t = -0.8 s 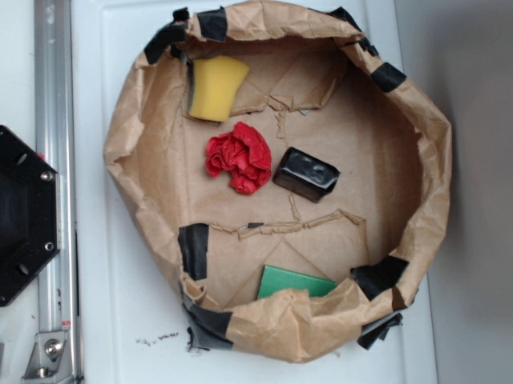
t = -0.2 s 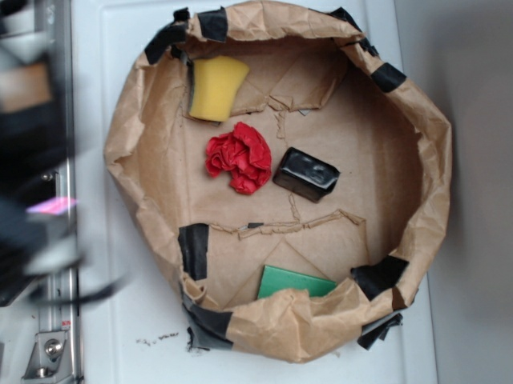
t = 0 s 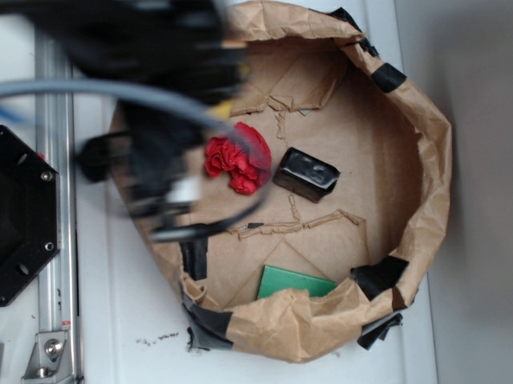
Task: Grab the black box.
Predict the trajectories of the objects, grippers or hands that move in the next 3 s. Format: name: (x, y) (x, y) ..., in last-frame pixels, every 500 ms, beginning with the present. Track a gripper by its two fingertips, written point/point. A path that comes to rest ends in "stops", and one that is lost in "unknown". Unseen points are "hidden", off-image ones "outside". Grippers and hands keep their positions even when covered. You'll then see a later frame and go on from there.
black box: (306, 174) (306, 174) (306, 174) (306, 174) (306, 176) (299, 179) (284, 173)
crumpled red paper: (239, 158) (239, 158) (239, 158) (240, 159) (240, 159) (234, 155) (221, 147)
robot's right gripper: (166, 82)/(179, 183) (314, 90)/(311, 167) (320, 115)/(309, 186) (300, 145)/(284, 211) (311, 178)/(294, 239) (328, 172)/(319, 217) (297, 153)/(289, 200)

